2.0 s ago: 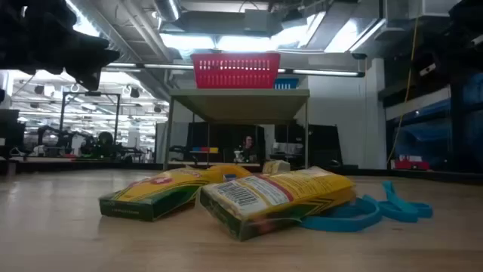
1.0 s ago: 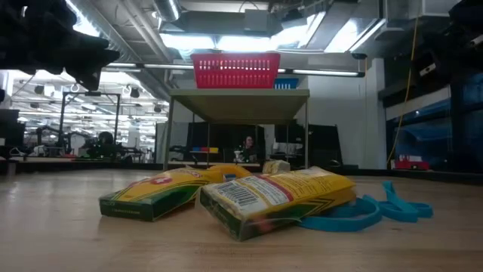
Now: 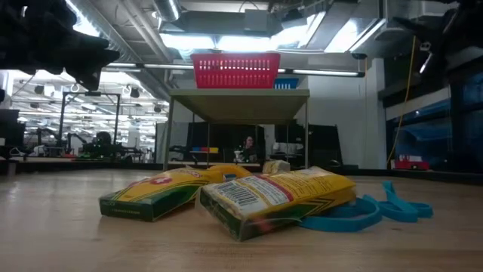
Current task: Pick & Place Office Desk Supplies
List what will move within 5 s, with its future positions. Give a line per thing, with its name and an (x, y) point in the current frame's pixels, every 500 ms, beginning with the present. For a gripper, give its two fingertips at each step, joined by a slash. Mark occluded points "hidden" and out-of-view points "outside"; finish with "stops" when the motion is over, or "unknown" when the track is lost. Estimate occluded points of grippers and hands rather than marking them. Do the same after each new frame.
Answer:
blue rubber band: (398, 203) (398, 203) (398, 203) (398, 203) (398, 203) (398, 203) (398, 203) (396, 203) (358, 139) hidden hidden
robot's left gripper: (116, 60)/(107, 52) (118, 33)/(110, 22) outside outside outside outside outside outside outside outside outside
robot's right gripper: outside/(377, 10) outside outside outside (395, 28)/(421, 53) (370, 133)/(405, 137) (344, 170)/(380, 174) (353, 176)/(376, 179) (320, 116)/(321, 116) outside (270, 11)/(270, 11)

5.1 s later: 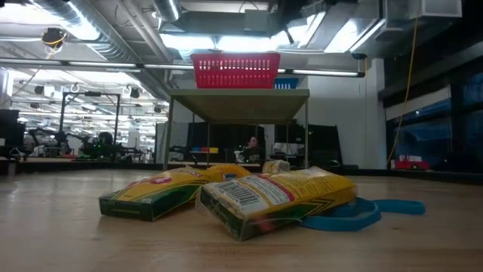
blue rubber band: (377, 208) (377, 208) (377, 208) (377, 208) (377, 208) (377, 208) (377, 208) (376, 207) (376, 207) (394, 196) hidden
robot's left gripper: outside (135, 1)/outside (140, 3)/outside outside outside outside outside outside outside outside outside
robot's right gripper: (272, 20)/(272, 20) (266, 58)/(266, 58) (263, 80)/(264, 80) (253, 70)/(265, 72) outside outside/(361, 17) (358, 106)/(357, 116) (358, 173)/(360, 167) (355, 191)/(358, 181) (372, 186)/(372, 186) (363, 19)/(364, 19)

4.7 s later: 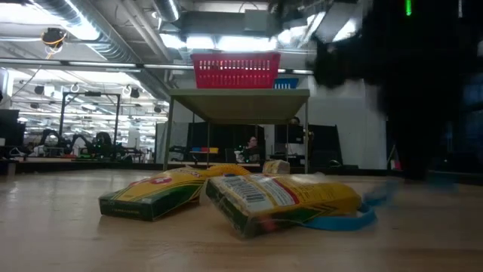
robot's left gripper: outside outside (159, 14)/outside (160, 24)/(163, 14) (161, 25)/(164, 15) (162, 23)/(165, 12) (161, 23)/(162, 13) (161, 19)/(157, 4) (160, 16)/outside (160, 14)/outside (162, 11)/outside
robot's right gripper: (390, 152)/(390, 152) outside (280, 9)/(280, 9) (267, 59)/(267, 59) (266, 67)/(270, 69) (261, 49)/(271, 57) outside/(306, 7) (281, 65)/(312, 73) (293, 128)/(332, 133) (297, 151)/(332, 154) (287, 149)/(304, 151)

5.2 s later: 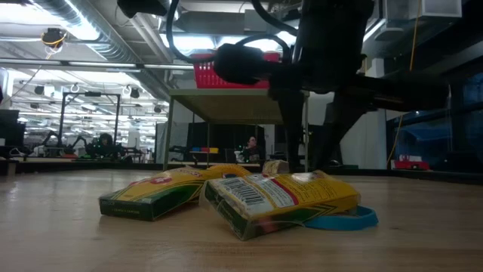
robot's left gripper: (162, 11)/outside (162, 11)/outside (161, 11)/outside (161, 11)/outside (161, 10)/outside (160, 14)/outside (149, 24)/(144, 12) (149, 24)/(145, 13) (149, 24)/(145, 12) (149, 23)/(144, 9) (147, 20)/(139, 5)
robot's right gripper: (286, 149)/(304, 152) (290, 155)/(312, 158) (292, 160)/(314, 163) (296, 163)/(309, 164) (299, 151)/(299, 151) (284, 14)/(284, 14) (261, 11)/(261, 11) (276, 53)/(276, 53) (271, 62)/(272, 62) (266, 62)/(279, 62) (265, 34)/(281, 40)

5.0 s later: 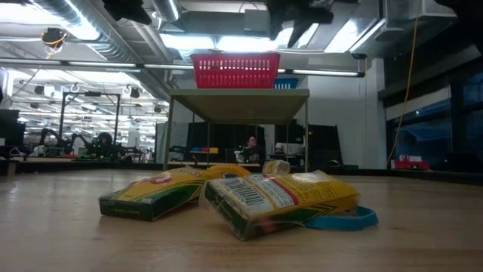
beige tape roll: (276, 169) (276, 169) (276, 169) (276, 169) (276, 169) (275, 169) (274, 169) (280, 171) (287, 173) (292, 175) (292, 175)
robot's left gripper: (147, 20)/(139, 5) (139, 15)/outside (137, 9)/outside (136, 8)/outside (137, 6)/outside (136, 6)/outside outside outside outside (125, 24)/(113, 7) (129, 24)/(117, 10)
robot's right gripper: (265, 34)/(281, 40) (288, 17)/(310, 23) (323, 83)/(349, 86) (319, 132)/(335, 132) (302, 166)/(318, 163) (303, 182)/(319, 178) (305, 180)/(308, 179) (297, 65)/(297, 66) outside (256, 26)/(256, 26) (264, 64)/(264, 64)

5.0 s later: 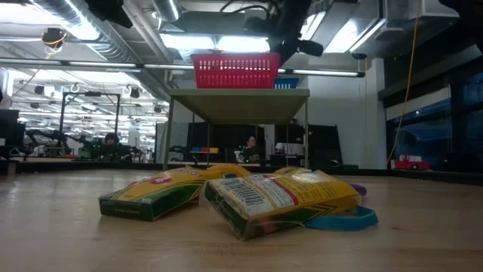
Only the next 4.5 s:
robot's left gripper: (129, 24)/(117, 10) (128, 23)/(117, 9) (124, 17)/(112, 0) (121, 14)/outside (116, 7)/outside outside outside stops
robot's right gripper: (264, 64)/(264, 64) (253, 62)/(262, 65) (251, 20)/(260, 28) outside/(279, 13) (255, 70)/(293, 81) (270, 118)/(315, 123) (267, 155)/(290, 158) (268, 159)/(289, 162) (276, 168)/(299, 171) (282, 182)/(302, 184)

